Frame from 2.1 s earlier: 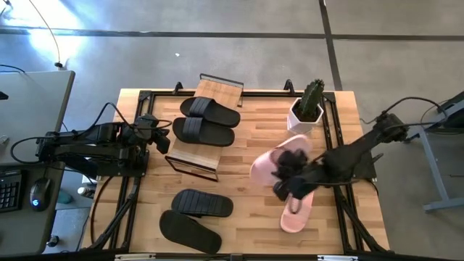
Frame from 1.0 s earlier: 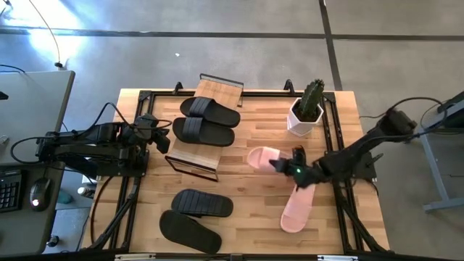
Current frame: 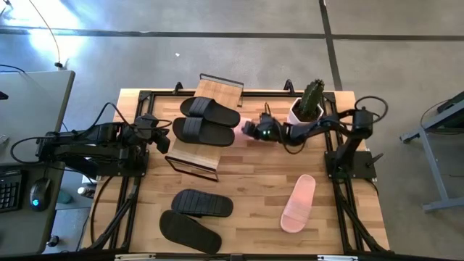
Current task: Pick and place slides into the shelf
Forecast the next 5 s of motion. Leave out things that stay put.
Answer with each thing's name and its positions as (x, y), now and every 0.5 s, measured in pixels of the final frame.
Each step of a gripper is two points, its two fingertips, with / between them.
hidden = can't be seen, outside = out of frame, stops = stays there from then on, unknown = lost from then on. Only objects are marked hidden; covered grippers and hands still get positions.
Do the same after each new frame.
pink slide sandal: (244, 131) (239, 119) (239, 115) (241, 113) stops
robot's left gripper: (169, 131)/(169, 131) (169, 131)/(169, 131) (169, 131)/(169, 131) (166, 123)/(166, 123) (164, 111)/(164, 111) (167, 108)/(167, 108) (175, 110)/(175, 110) stops
robot's right gripper: (242, 129)/(242, 129) (239, 117)/(239, 117) (233, 113)/(233, 113) (236, 110)/(236, 110) (237, 109)/(237, 109) (237, 108)/(237, 108) (237, 109)/(237, 109) (237, 107)/(238, 108) (237, 107)/(240, 109) (240, 105)/(244, 107) (249, 107)/(254, 105)

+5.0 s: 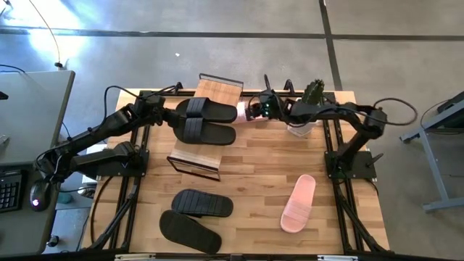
robot's right gripper: (249, 107)/(254, 105) (266, 110)/(266, 110) (268, 111)/(268, 111) (267, 111)/(267, 111) (272, 108)/(272, 108) (273, 113)/(273, 113) (271, 114)/(271, 114) (263, 118)/(263, 118) (260, 116)/(260, 116) (269, 114)/(269, 114) (264, 116)/(264, 116)

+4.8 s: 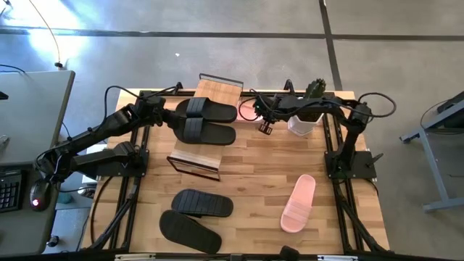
pink slide sandal: (236, 112) (234, 112) (231, 112) (231, 112) (231, 112) (229, 113) (227, 113) stops
robot's right gripper: (268, 116)/(268, 116) (259, 117)/(259, 117) (251, 117)/(251, 117) (255, 114)/(255, 114) (263, 116)/(263, 116) (259, 118)/(259, 118) (252, 117)/(252, 117) (255, 117)/(255, 117) (264, 114)/(264, 114) (280, 141)/(280, 141) (307, 167)/(307, 167)

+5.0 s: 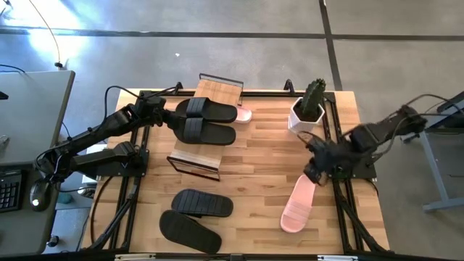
pink slide sandal: (298, 204) (298, 204) (298, 204) (298, 204) (298, 204) (298, 204) (296, 204) (291, 201) (279, 177) (269, 146) (254, 149)
robot's right gripper: (307, 167)/(307, 167) (311, 197)/(311, 197) (300, 207)/(300, 207) (305, 204)/(305, 203) (301, 204)/(304, 201) (300, 206)/(303, 203) (300, 211)/(301, 209) (292, 208)/(292, 208) (281, 181)/(281, 181) (276, 147)/(276, 147) (254, 157)/(254, 157)

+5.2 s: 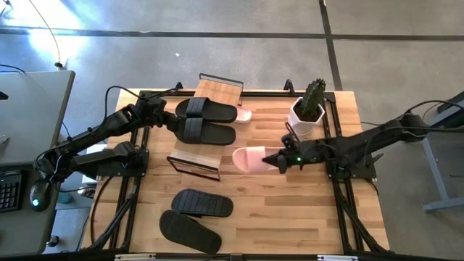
pink slide sandal: (264, 159) (264, 145) (248, 138) (245, 136) (243, 133) (240, 131) stops
robot's right gripper: (262, 159)/(262, 159) (259, 144)/(259, 144) (243, 134)/(243, 134) (235, 128)/(235, 128) (235, 127)/(235, 127) (234, 127)/(236, 127) (234, 128)/(237, 128) (253, 132)/(257, 130) (274, 141)/(274, 141) (270, 138)/(270, 138) (265, 136)/(265, 136)

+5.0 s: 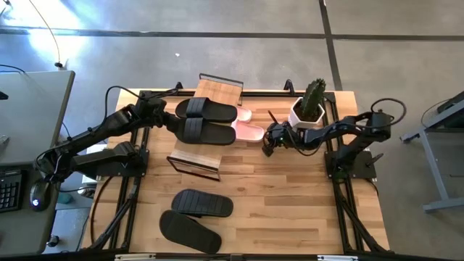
pink slide sandal: (239, 130) (231, 130) (224, 130) (220, 130) stops
robot's right gripper: (264, 136)/(264, 136) (251, 135)/(251, 135) (246, 134)/(246, 134) (250, 135)/(250, 135) (259, 145)/(259, 145) (258, 191)/(257, 188) (249, 206)/(247, 198) (236, 212)/(231, 208) (232, 207)/(229, 204) (229, 205)/(225, 200) (224, 204)/(220, 200)

